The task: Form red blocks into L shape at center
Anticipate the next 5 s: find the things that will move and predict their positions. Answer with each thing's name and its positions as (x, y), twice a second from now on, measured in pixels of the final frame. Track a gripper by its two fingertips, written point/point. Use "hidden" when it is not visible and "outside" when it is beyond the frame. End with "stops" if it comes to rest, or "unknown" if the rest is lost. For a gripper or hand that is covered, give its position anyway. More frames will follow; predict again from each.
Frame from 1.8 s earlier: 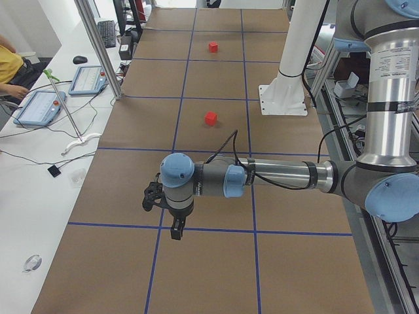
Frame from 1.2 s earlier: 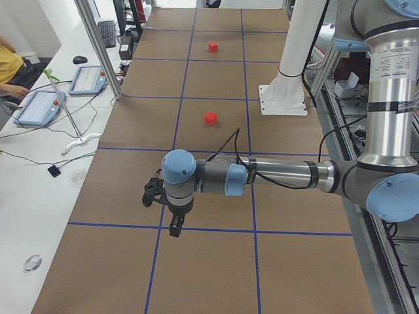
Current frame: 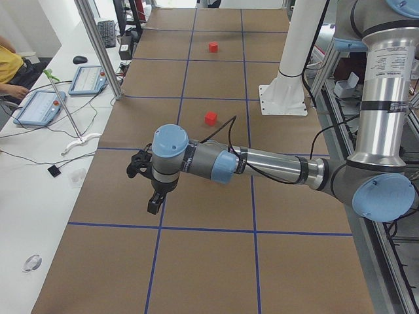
red cube: (213, 47) (213, 47) (213, 47) (213, 47) (213, 47) (213, 47) (213, 47) (213, 48) (208, 55) (203, 61) (207, 73)
robot's left gripper: (155, 210)/(167, 188) (149, 208)/(164, 188) (146, 214)/(162, 195) stops
robot's right gripper: (198, 5)/(195, 0) (198, 16)/(194, 12) (204, 29)/(200, 25) (211, 42)/(208, 37) (215, 47)/(212, 42) (216, 48)/(213, 44) (215, 49)/(212, 44) (214, 49)/(212, 46) (207, 51)/(205, 48) (204, 65)/(204, 62) (211, 85)/(211, 80)

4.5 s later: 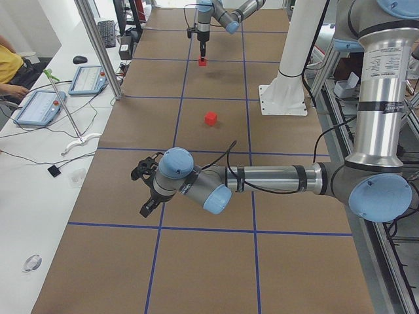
red cube: (202, 61) (207, 74) (212, 87) (216, 96) (216, 96) (216, 96) (216, 96) (216, 96) (216, 96) (216, 96) hidden
robot's left gripper: (147, 212)/(164, 195) (147, 213)/(164, 195) (147, 213)/(164, 195) (147, 212)/(164, 195) (147, 212)/(164, 195) (145, 209)/(162, 192) (142, 182)/(158, 167) (164, 147)/(176, 133) (185, 127)/(194, 115) (203, 121)/(210, 110) (209, 120)/(216, 109)
robot's right gripper: (204, 67)/(204, 63) (211, 87)/(211, 82) (216, 95)/(217, 90) (217, 96)/(217, 91) (217, 96)/(217, 91) (215, 95)/(216, 86) (201, 75)/(202, 68) (188, 48)/(188, 42) (188, 30)/(185, 24) (190, 25)/(187, 19) (190, 25)/(187, 19)

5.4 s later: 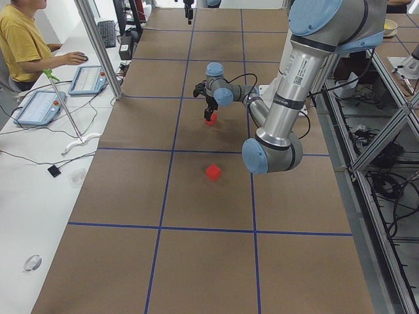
red cube: (211, 118) (211, 118) (211, 118) (211, 118) (208, 111) (202, 96) (199, 89) (204, 92) (207, 94) stops
robot's left gripper: (208, 121)/(215, 110) (208, 122)/(214, 113) (209, 122)/(213, 115) (209, 121)/(213, 114) (206, 114)/(209, 108) (200, 96)/(202, 90) (200, 91)/(201, 85) (205, 93)/(206, 88) (206, 96)/(207, 90) stops

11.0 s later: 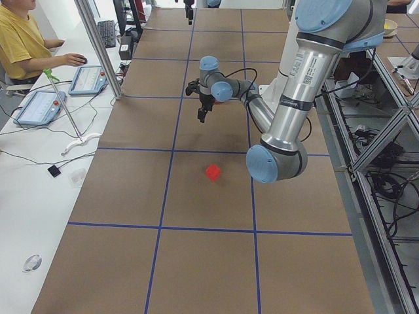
red cube: (213, 172) (213, 172) (213, 172) (213, 172) (213, 172) (213, 172) (213, 172) (213, 172) (214, 171) (211, 163) (205, 147)
robot's left gripper: (202, 121)/(210, 111) (197, 150)/(209, 139) (201, 169)/(213, 157) (201, 175)/(211, 162) (205, 175)/(215, 162) (209, 175)/(219, 162) (211, 179)/(222, 166) (213, 179)/(221, 168) (213, 178)/(220, 170) (209, 168)/(216, 161) (199, 145)/(206, 139)

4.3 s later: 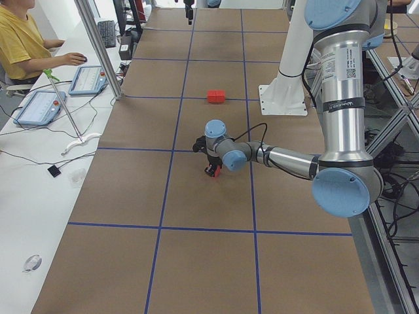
red cube: (214, 170) (208, 155) (202, 135) (197, 116) (198, 109) (199, 103) (206, 101) (209, 100) (210, 100) stops
robot's left gripper: (213, 176)/(219, 169) (204, 156)/(211, 150) (195, 133)/(202, 127) (197, 120)/(204, 114) (196, 110)/(204, 106) (195, 108)/(204, 106) (201, 105)/(210, 105) (204, 102)/(213, 102) (206, 103)/(215, 103) stops

